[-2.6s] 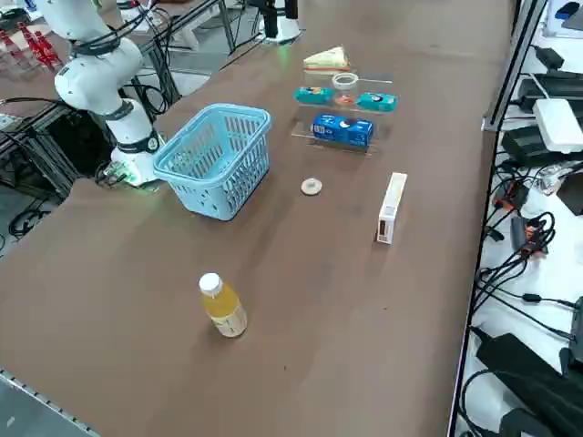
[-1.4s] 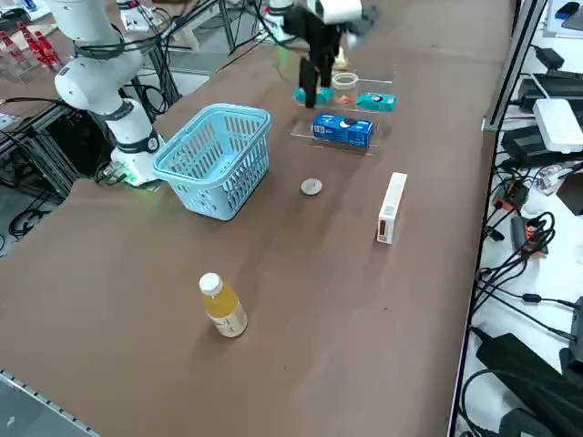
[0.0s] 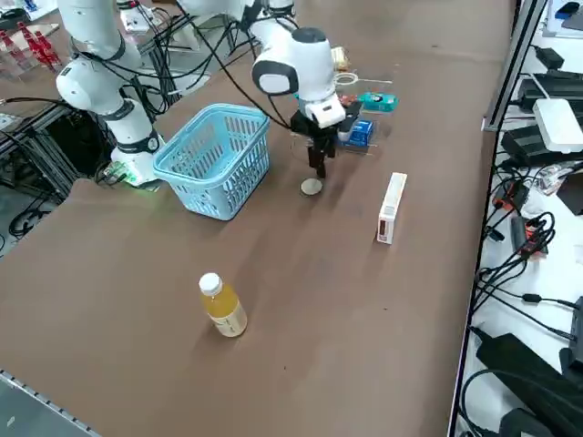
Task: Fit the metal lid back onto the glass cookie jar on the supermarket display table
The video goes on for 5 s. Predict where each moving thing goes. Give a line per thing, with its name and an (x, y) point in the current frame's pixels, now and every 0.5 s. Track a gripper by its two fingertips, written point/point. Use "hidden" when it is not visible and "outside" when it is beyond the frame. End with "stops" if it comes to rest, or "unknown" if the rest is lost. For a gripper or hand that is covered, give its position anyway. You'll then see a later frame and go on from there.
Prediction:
round metal lid: (312, 187) (312, 187) (312, 187) (312, 187) (312, 187) (312, 187) (312, 187) (312, 187) (312, 187) (318, 173) (332, 132)
gripper: (321, 177)/(332, 157) (313, 182)/(324, 163) (311, 186)/(322, 166) (309, 191)/(320, 171) (307, 194)/(319, 174) (307, 194)/(318, 177) (307, 193)/(315, 180) (308, 192)/(315, 180) (310, 189)/(314, 184) (315, 180)/(318, 174) (330, 133)/(334, 127)

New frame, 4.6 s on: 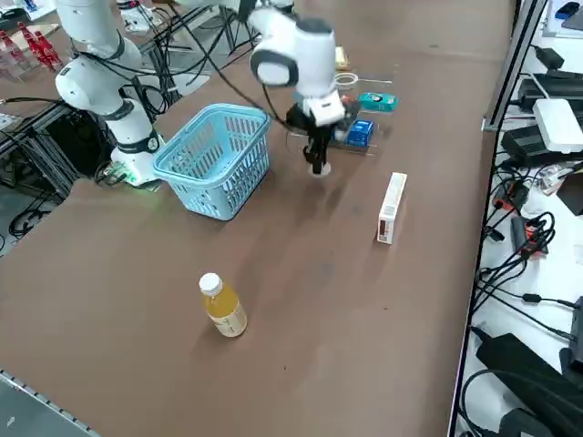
round metal lid: (320, 169) (336, 120) (344, 90) (345, 81) (347, 71) (347, 71) (347, 74) stops
gripper: (318, 172)/(321, 166) (335, 118)/(339, 113) (344, 83)/(349, 79) (344, 74)/(349, 70) (347, 70)/(352, 66) (345, 71)/(350, 68) (348, 74)/(353, 70) (347, 78)/(352, 74) stops

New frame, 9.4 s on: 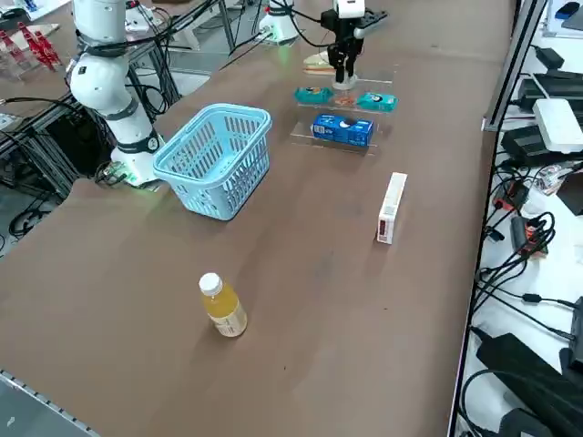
gripper: (340, 81)/(349, 76) (342, 77)/(351, 72) (344, 61)/(354, 55) (334, 51)/(346, 44) (292, 44)/(315, 31) (266, 30)/(289, 16) (267, 17)/(288, 3) (270, 20)/(290, 5) (276, 34)/(296, 18) stops

